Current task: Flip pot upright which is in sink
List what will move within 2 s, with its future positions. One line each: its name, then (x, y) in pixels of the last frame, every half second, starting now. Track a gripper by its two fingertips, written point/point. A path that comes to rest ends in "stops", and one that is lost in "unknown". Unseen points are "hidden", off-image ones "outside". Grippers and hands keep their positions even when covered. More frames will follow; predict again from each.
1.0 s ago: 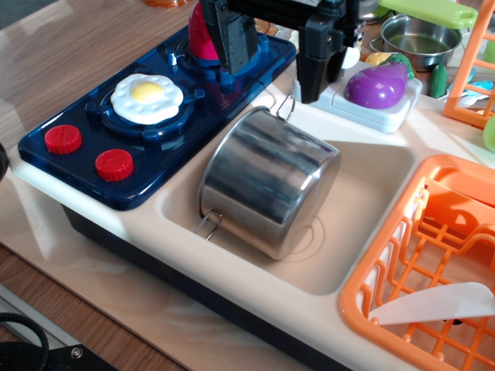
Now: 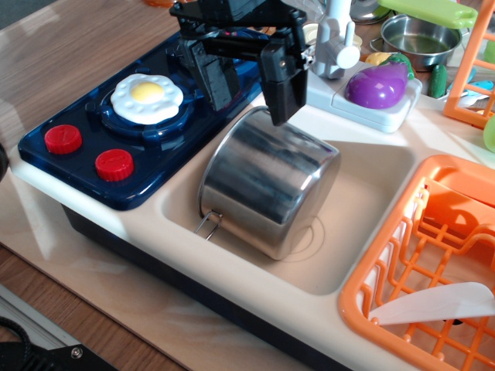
stainless steel pot: (268, 182) (268, 182) (271, 182) (290, 187) (270, 164)
black robot gripper: (220, 111)/(279, 124) (223, 123)/(282, 139) (239, 139)/(312, 153) (283, 163)/(336, 180) (319, 181)/(336, 192)

